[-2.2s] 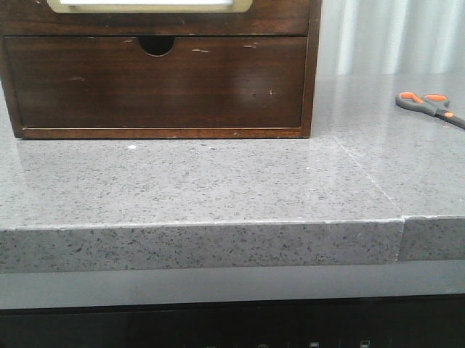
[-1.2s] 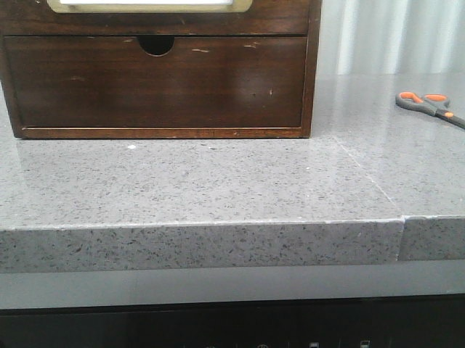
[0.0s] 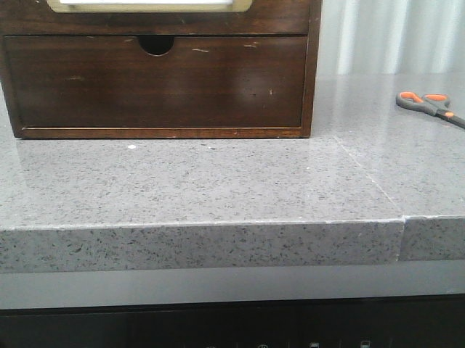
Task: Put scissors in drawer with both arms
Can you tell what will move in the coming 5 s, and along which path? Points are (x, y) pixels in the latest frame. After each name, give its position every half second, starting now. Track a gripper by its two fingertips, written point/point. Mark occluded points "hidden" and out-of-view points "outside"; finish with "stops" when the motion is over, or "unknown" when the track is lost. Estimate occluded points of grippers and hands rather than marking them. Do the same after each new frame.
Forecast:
wooden drawer with white handle: (154, 16) (154, 16) (154, 16) (154, 16) (154, 16) (154, 16) (154, 16) (155, 16) (165, 22) (169, 26) (171, 28)
left gripper: outside outside outside outside (31, 51)/(28, 49) (54, 45)/(51, 42) (91, 35)/(88, 32) (93, 17)/(89, 15) (48, 26)/(45, 23) (24, 50)/(21, 46) (7, 75)/(4, 70)

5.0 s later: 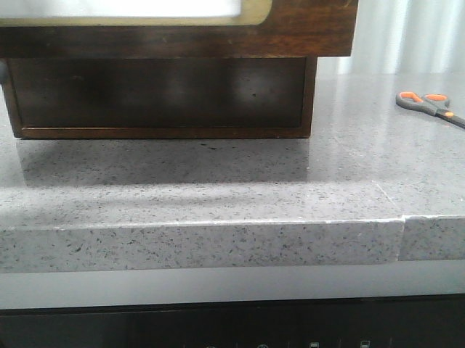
right gripper: outside outside outside outside outside outside (449, 91)/(464, 87) (434, 121)/(464, 117) (448, 122)/(462, 119) outside outside

